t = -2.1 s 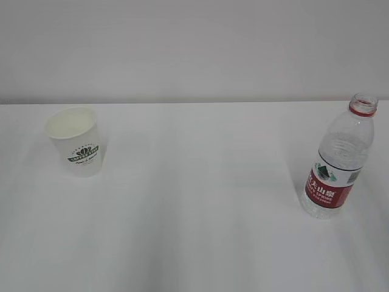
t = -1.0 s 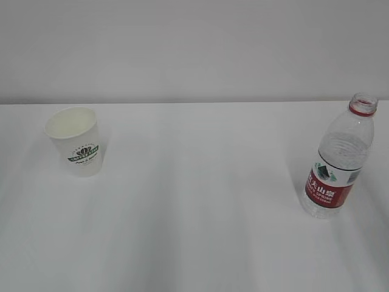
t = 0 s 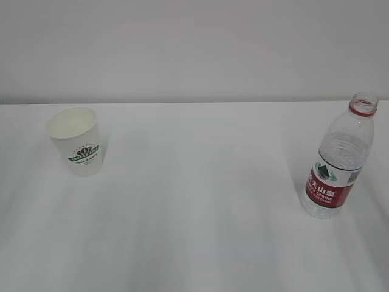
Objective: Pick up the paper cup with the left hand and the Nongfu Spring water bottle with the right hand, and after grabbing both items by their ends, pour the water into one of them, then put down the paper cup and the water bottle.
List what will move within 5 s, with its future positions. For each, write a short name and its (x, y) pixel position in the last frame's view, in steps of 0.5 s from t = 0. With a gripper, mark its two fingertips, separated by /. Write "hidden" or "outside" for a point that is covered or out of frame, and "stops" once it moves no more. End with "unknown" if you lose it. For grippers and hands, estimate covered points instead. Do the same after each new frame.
robot's left gripper: outside outside outside outside outside outside/(7, 207) outside/(12, 207) outside/(15, 205) outside/(32, 202) (0, 201)/(36, 206) outside/(37, 206)
robot's right gripper: outside outside outside (385, 177)/outside (382, 178)/outside (358, 190)/outside (341, 194)/(374, 188) (345, 199)/(379, 193) (346, 199)/(380, 191) (345, 200)/(382, 189) (340, 213)/(379, 203)

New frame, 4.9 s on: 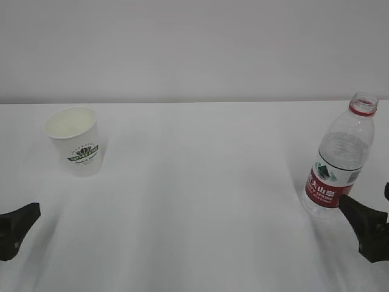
clear water bottle with red label: (338, 159) (338, 159) (338, 159) (338, 159) (338, 159) (338, 159) (338, 159) (337, 159) (345, 154) (354, 149) (359, 143)
robot's right gripper: (342, 205)/(382, 195) (334, 205)/(374, 196) (328, 209)/(365, 201) (318, 194)/(354, 186) (314, 186)/(350, 178) (307, 182)/(342, 175) (304, 183)/(333, 177) (304, 184)/(328, 178) (311, 195)/(336, 189) (315, 178)/(342, 171) (320, 166)/(347, 159)

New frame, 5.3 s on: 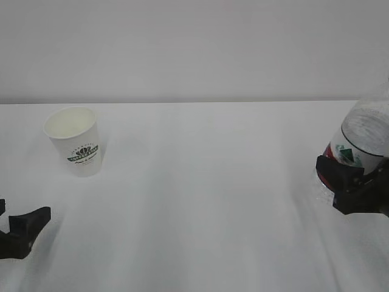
white paper cup with green logo: (75, 141) (75, 141) (75, 141) (75, 141) (75, 141) (76, 140) (76, 139) (76, 137) (78, 136) (84, 140) (92, 149)
robot's left gripper: (10, 203)/(49, 209) (27, 174)/(64, 180) (42, 165)/(77, 171) (47, 159)/(81, 164) (57, 175)/(89, 179) (65, 153)/(96, 157) (71, 152)/(102, 156) (75, 141)/(105, 145) (75, 141)/(103, 144) (85, 146)/(110, 151) (91, 147)/(115, 155)

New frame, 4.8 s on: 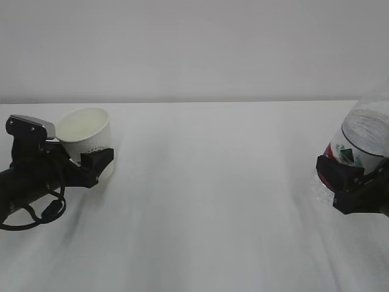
white paper cup with green logo: (87, 144) (97, 155) (110, 168) (117, 170) (153, 191) (186, 215) (204, 233) (209, 239) stops
clear water bottle with red label: (360, 139) (360, 140) (358, 141) (356, 142) (354, 143) (350, 145) (342, 149) (332, 144) (319, 133) (307, 121) (272, 115)
robot's left gripper: (89, 145)/(113, 152) (100, 157)/(122, 166) (118, 170)/(136, 184) (126, 164)/(141, 183) (161, 186)/(173, 214) (196, 214)/(207, 251) (210, 230)/(220, 273) (215, 235)/(225, 280) stops
robot's right gripper: (320, 163)/(347, 156) (320, 164)/(347, 157) (318, 166)/(345, 158) (315, 168)/(341, 159) (313, 169)/(339, 160) (308, 173)/(333, 162) (299, 180)/(323, 167) (289, 176)/(311, 162) (278, 167)/(297, 151) (270, 157)/(287, 139) (239, 151)/(255, 130)

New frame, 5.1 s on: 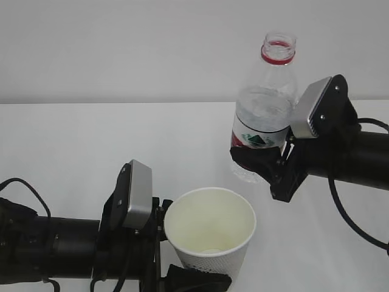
white paper cup with green logo: (209, 239) (216, 240) (223, 242) (229, 243) (229, 243) (229, 246) (229, 246) (228, 243) (227, 239) stops
clear water bottle with red label: (263, 113) (260, 112) (257, 112) (254, 111) (253, 110) (252, 111) (253, 109) (254, 108) (255, 108) (256, 106) (254, 109)
robot's left gripper: (215, 235)/(225, 280) (216, 237)/(225, 284) (226, 230)/(233, 280) (235, 235)/(241, 288) (235, 235)/(242, 288) (236, 240)/outside (236, 239)/outside (235, 234)/(242, 286) stops
robot's right gripper: (235, 151)/(250, 128) (233, 154)/(247, 130) (234, 155)/(247, 128) (233, 149)/(244, 119) (232, 140)/(242, 108) (235, 134)/(245, 100) (237, 124)/(248, 91) (242, 118)/(252, 85) (244, 115)/(255, 81) (245, 110)/(255, 76) (245, 108)/(254, 73)

